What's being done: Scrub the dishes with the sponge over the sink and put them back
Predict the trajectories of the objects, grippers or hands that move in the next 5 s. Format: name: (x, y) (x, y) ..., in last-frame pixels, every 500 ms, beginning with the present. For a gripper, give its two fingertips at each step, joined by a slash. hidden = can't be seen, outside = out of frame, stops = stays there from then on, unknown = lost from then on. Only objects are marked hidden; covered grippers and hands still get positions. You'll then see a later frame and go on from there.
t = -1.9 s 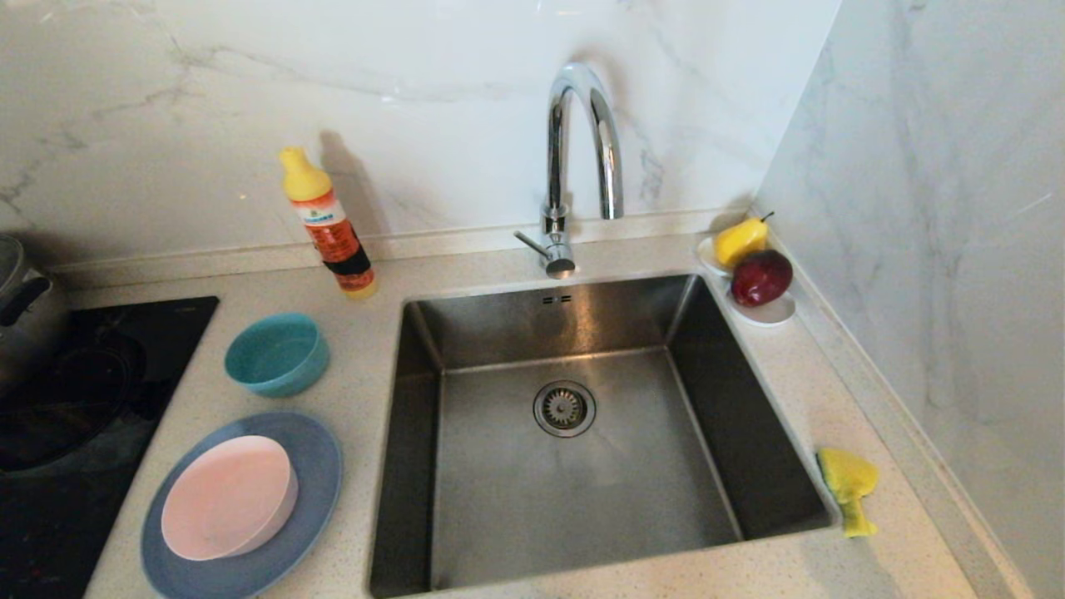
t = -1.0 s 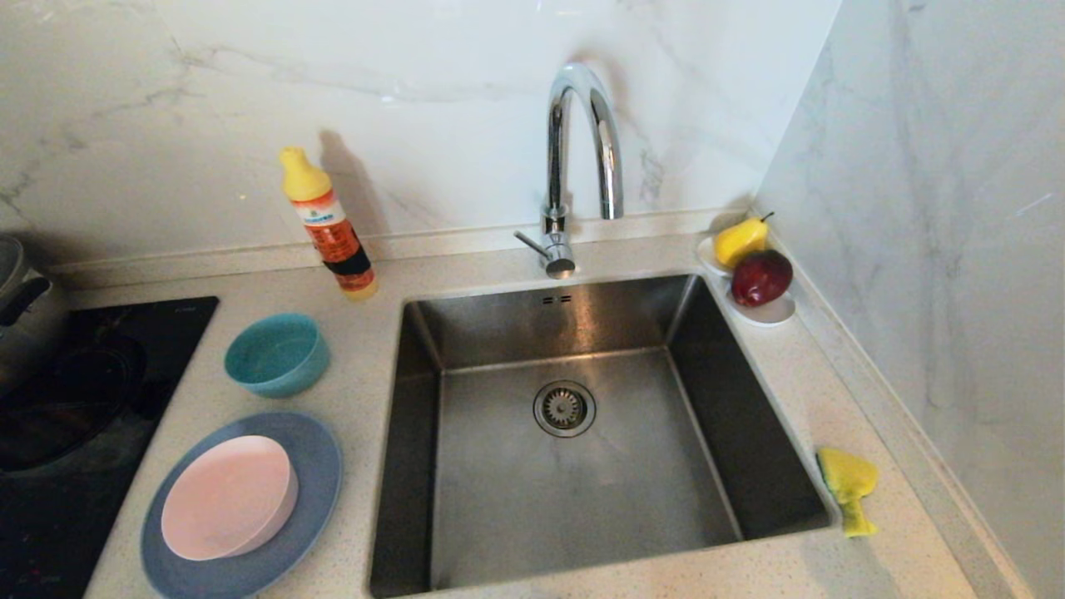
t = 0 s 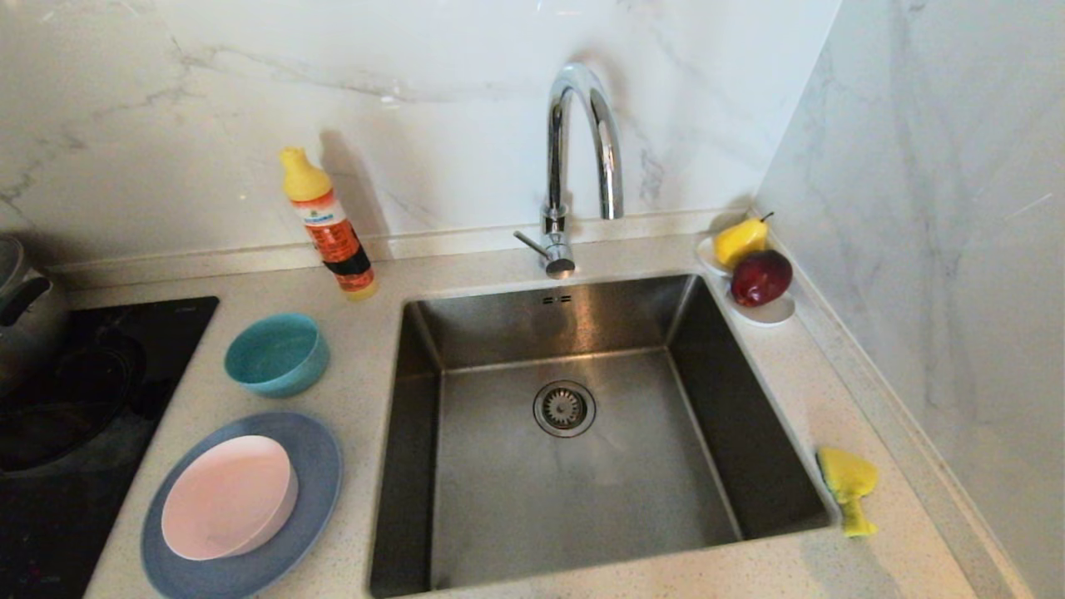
robot's left gripper: outside (167, 357)/(168, 357) (246, 317)/(283, 314) (253, 304)/(319, 297) (271, 287)/(342, 279) (289, 278)/(358, 269) (300, 262)/(368, 253) (316, 258)/(382, 249) (319, 250)/(384, 242) (336, 243)/(374, 238) (331, 239)/(362, 234)

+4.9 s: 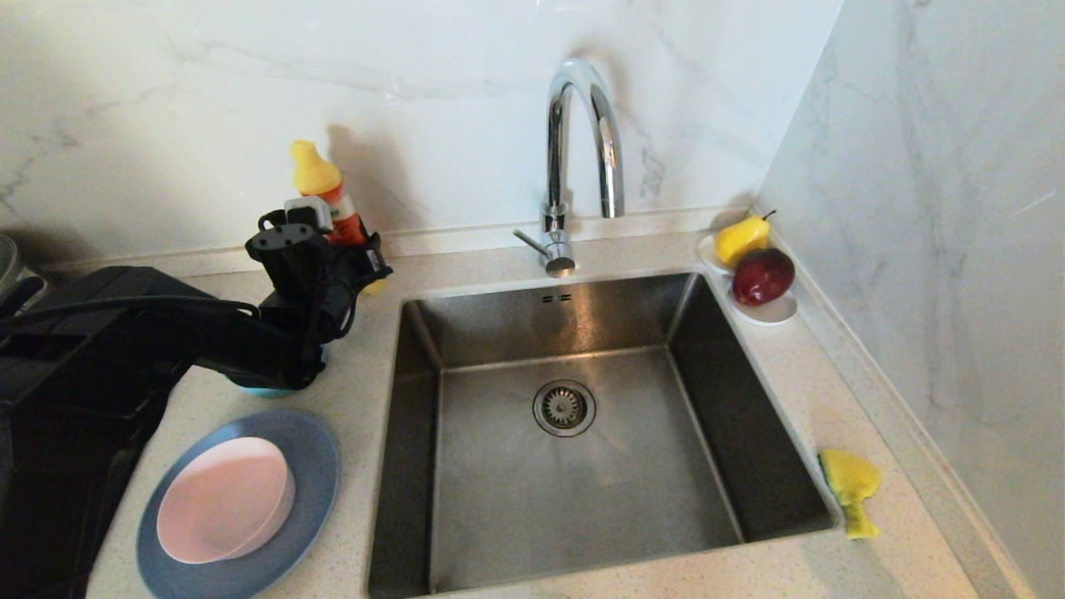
yellow dish soap bottle with orange label: (339, 220) (299, 176) (285, 112) (330, 72) (413, 47) (496, 22) (617, 23) (752, 90) (874, 194) (883, 309) (864, 380)
robot's left gripper: (337, 242)/(368, 237) (302, 207)/(337, 201) (276, 157)/(319, 148) (303, 86)/(360, 80) (373, 38)/(443, 27) outside (583, 20)/(681, 9) (687, 123)/(772, 139) (762, 223)/(826, 258) (771, 309)/(815, 352) (782, 361)/(807, 409)

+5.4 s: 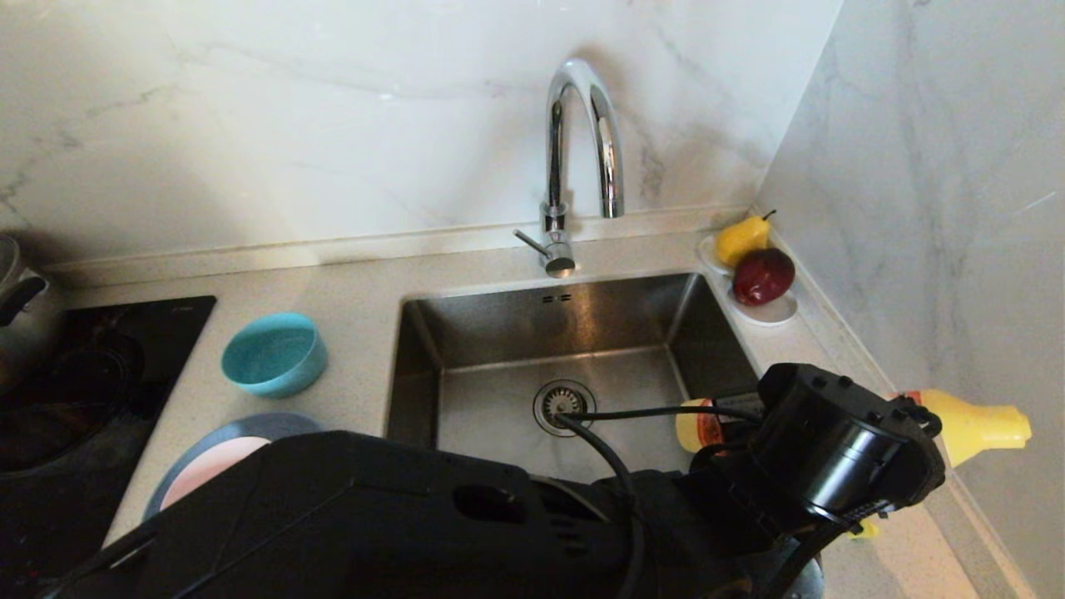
yellow dish soap bottle with orange label: (845, 428) (807, 451) (779, 468) (766, 471) (758, 477) stops
robot's left gripper: (761, 386)/(777, 432) (733, 408)/(740, 452) (713, 425)/(716, 466) (702, 429)/(702, 469) (703, 436)/(700, 476) (700, 444)/(695, 483) (697, 444)/(692, 483) (703, 436)/(700, 474) stops

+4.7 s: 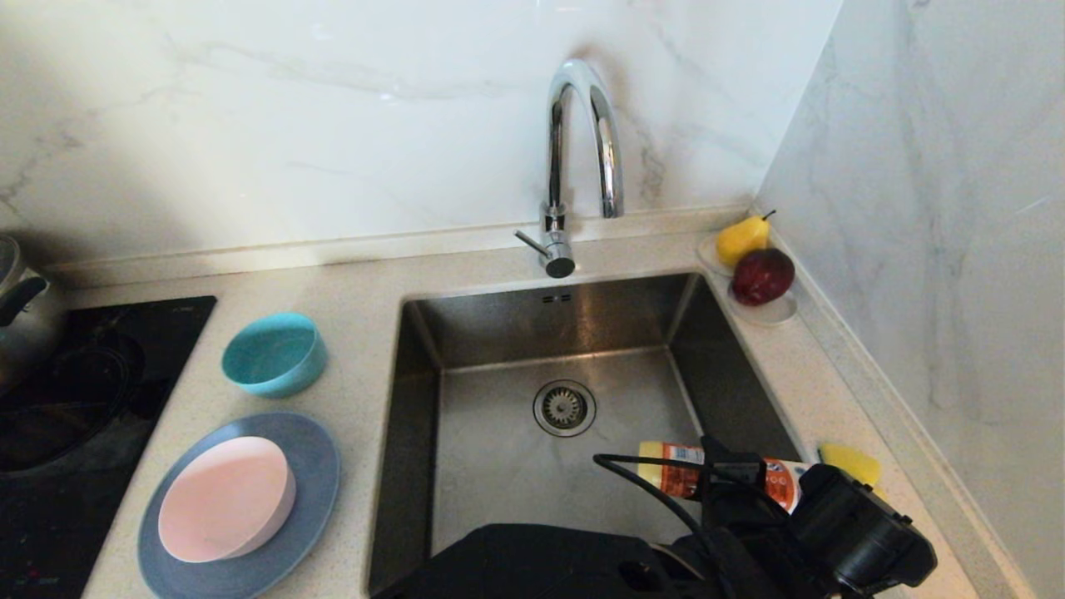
yellow dish soap bottle with orange label: (756, 481) (756, 482) (766, 471) (800, 423) (863, 282) hidden (456, 5) (232, 21) (200, 86) (241, 142) (292, 184)
robot's left gripper: (705, 439)/(703, 476) (704, 442)/(702, 479) (703, 443)/(702, 480) (723, 397)/(735, 435) (775, 291)/(819, 329) (764, 39)/(858, 51) outside outside (180, 131)/(236, 120) (262, 221)/(303, 207) (297, 234)/(331, 220)

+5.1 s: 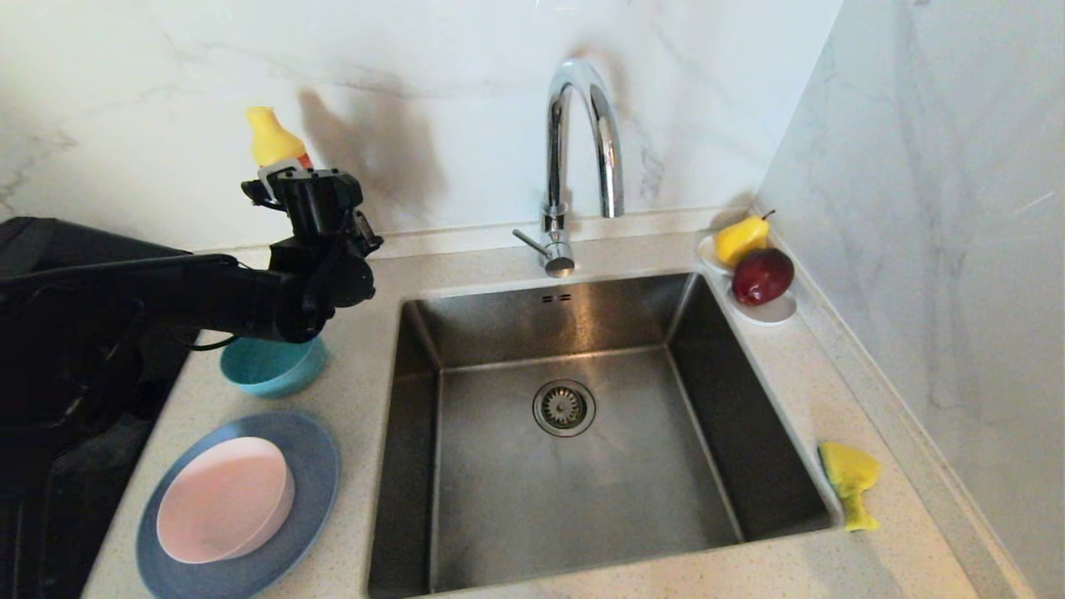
yellow dish soap bottle with orange label: (306, 195) (320, 202) (327, 209) (330, 216) (327, 220) stops
robot's left gripper: (302, 238)/(336, 224) (310, 236)/(342, 223) (309, 234)/(341, 222) (312, 241)/(343, 229) (310, 248)/(346, 233) (301, 252)/(354, 229) (257, 208)/(326, 177) (183, 136)/(260, 101) (121, 39)/(132, 34) (238, 88)/(239, 87) (412, 140)/(413, 139)

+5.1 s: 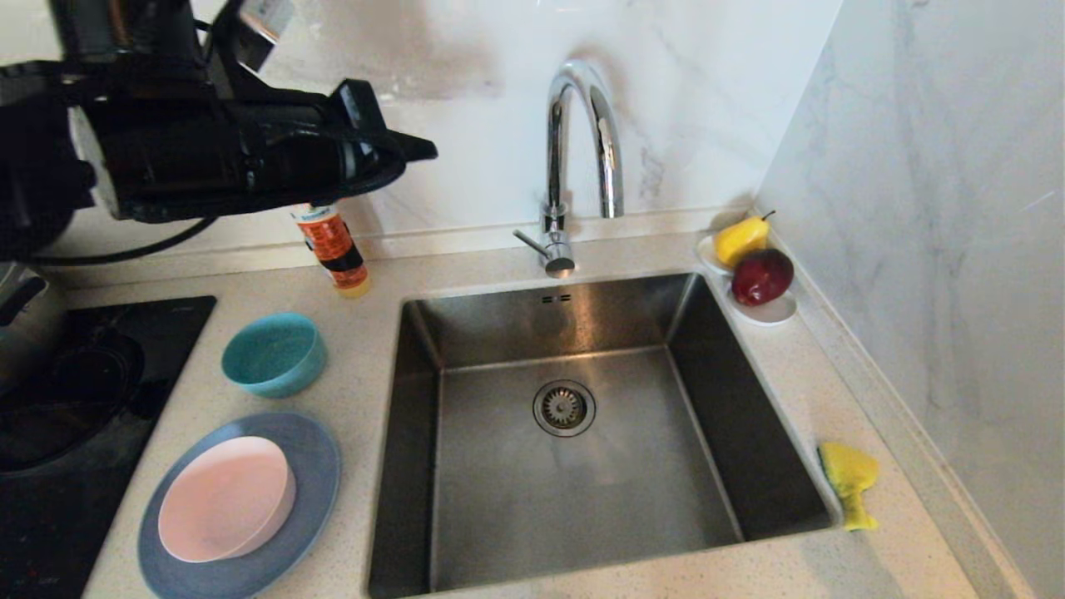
robot's left gripper: (426, 149)/(427, 149) (487, 192)/(487, 192) (507, 213)/(508, 213) (510, 214)/(511, 214) (516, 225)/(517, 225) (517, 245)/(517, 244) (510, 248)/(510, 248) (448, 152)/(449, 152) (242, 95)/(244, 95) outside outside

